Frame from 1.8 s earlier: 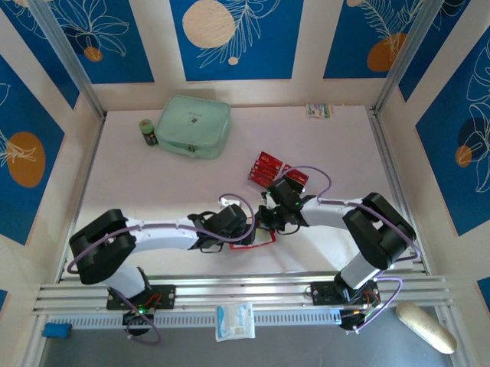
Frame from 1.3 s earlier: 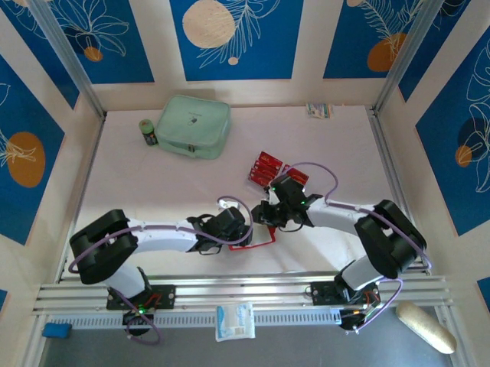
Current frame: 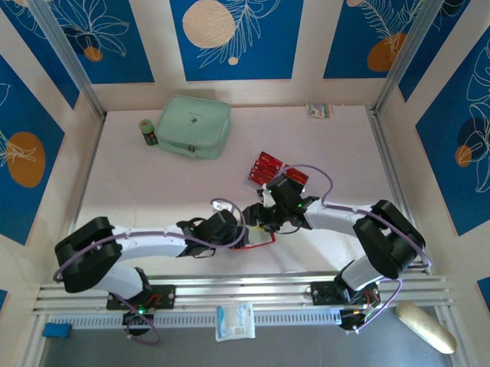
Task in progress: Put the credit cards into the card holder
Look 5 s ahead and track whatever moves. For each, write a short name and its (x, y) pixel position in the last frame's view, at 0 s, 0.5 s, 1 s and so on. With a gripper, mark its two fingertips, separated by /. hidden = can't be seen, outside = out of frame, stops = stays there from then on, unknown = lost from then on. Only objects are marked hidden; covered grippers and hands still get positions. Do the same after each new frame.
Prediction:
black credit card: (292, 184) (292, 184) (292, 184) (292, 184) (292, 184) hidden hidden hidden hidden hidden (252, 223)
robot's left gripper: (219, 230)/(243, 233) (209, 227)/(234, 229) (205, 229)/(229, 231) (205, 234)/(229, 237) stops
robot's right gripper: (242, 222)/(252, 225) (233, 222)/(244, 227) (230, 223)/(242, 229) (229, 221)/(240, 229) (232, 218)/(244, 225) (261, 186)/(274, 189) (275, 196)/(283, 194) (280, 198)/(286, 195) (279, 193)/(279, 193) (266, 191)/(267, 190) (256, 220)/(256, 220)

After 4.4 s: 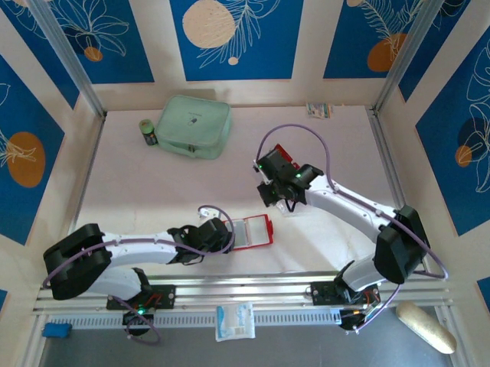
black credit card: hidden (253, 222) (246, 227) (242, 229) (241, 229) (243, 228) (255, 221) (253, 222) (251, 223) stops
robot's right gripper: (270, 190)/(271, 189) (258, 218)/(258, 218) (250, 222)/(250, 222) (245, 226)/(246, 227) (245, 227)/(246, 227) (249, 221)/(250, 221) (262, 220)/(262, 220) (260, 219)/(260, 219) (258, 219)/(258, 220) stops

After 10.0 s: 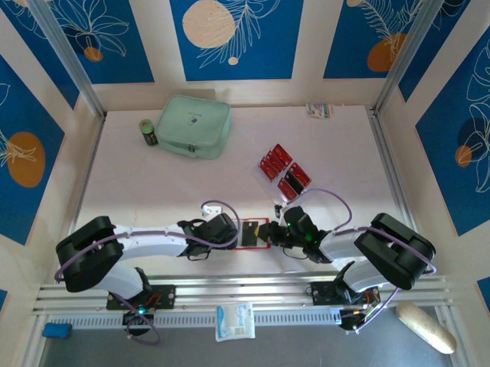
red card holder: (247, 234) (247, 234) (242, 236) (241, 236) (241, 236) (241, 236) (236, 236) (234, 236) stops
black credit card: (249, 234) (249, 234) (241, 235) (242, 235) (241, 235) (236, 235) (230, 235) (227, 236) (225, 236) (223, 236) (221, 236)
robot's left gripper: (204, 235)/(230, 235) (204, 235)/(230, 235) (204, 235)/(229, 235) (203, 234)/(229, 235) (199, 236)/(225, 236) (194, 237)/(220, 237) (194, 237)/(220, 236) (194, 237)/(219, 236) (194, 237)/(219, 235) (177, 240)/(203, 236) (177, 240)/(203, 237)
robot's right gripper: (257, 231)/(258, 231) (256, 231)/(256, 231) (247, 232)/(248, 232) (249, 233)/(253, 233) (247, 234)/(247, 234) (243, 234)/(244, 234) (234, 235)/(234, 235) (238, 233)/(238, 233) (233, 232)/(234, 232) stops

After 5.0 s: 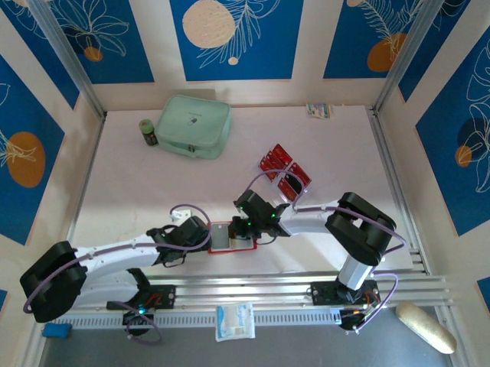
robot's left gripper: (177, 240)/(203, 237) (179, 237)/(206, 234) (191, 237)/(217, 234) (190, 237)/(216, 234) (190, 237)/(216, 234) (191, 236)/(218, 234) (203, 233)/(228, 231) stops
robot's right gripper: (231, 233)/(231, 233) (230, 233)/(231, 233) (229, 232)/(230, 232) (244, 224)/(244, 224) (246, 228)/(246, 228) (241, 230)/(241, 230) (239, 230)/(239, 230) stops

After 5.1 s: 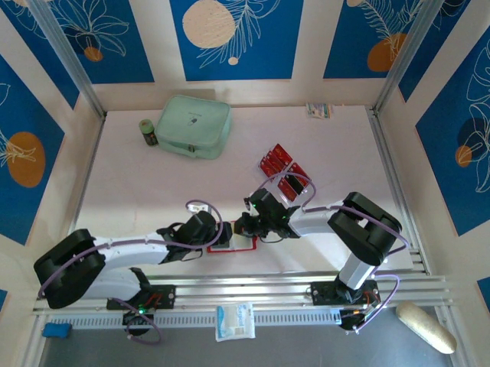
robot's left gripper: (207, 233)/(227, 230) (206, 232)/(225, 230) (207, 232)/(228, 230) (211, 236)/(232, 238) (212, 235)/(232, 238) (212, 235)/(231, 238) (212, 235)/(231, 238) (212, 235)/(231, 238) (210, 236)/(231, 240) (198, 234)/(222, 237) (191, 234)/(215, 236)
robot's right gripper: (235, 230)/(235, 230) (237, 231)/(237, 231) (237, 230)/(237, 230) (236, 229)/(236, 230) (236, 229)/(236, 229) (235, 223)/(242, 225) (238, 226)/(248, 229) (234, 226)/(243, 229) (230, 228)/(240, 229) (227, 228)/(237, 228) (220, 226)/(232, 227)

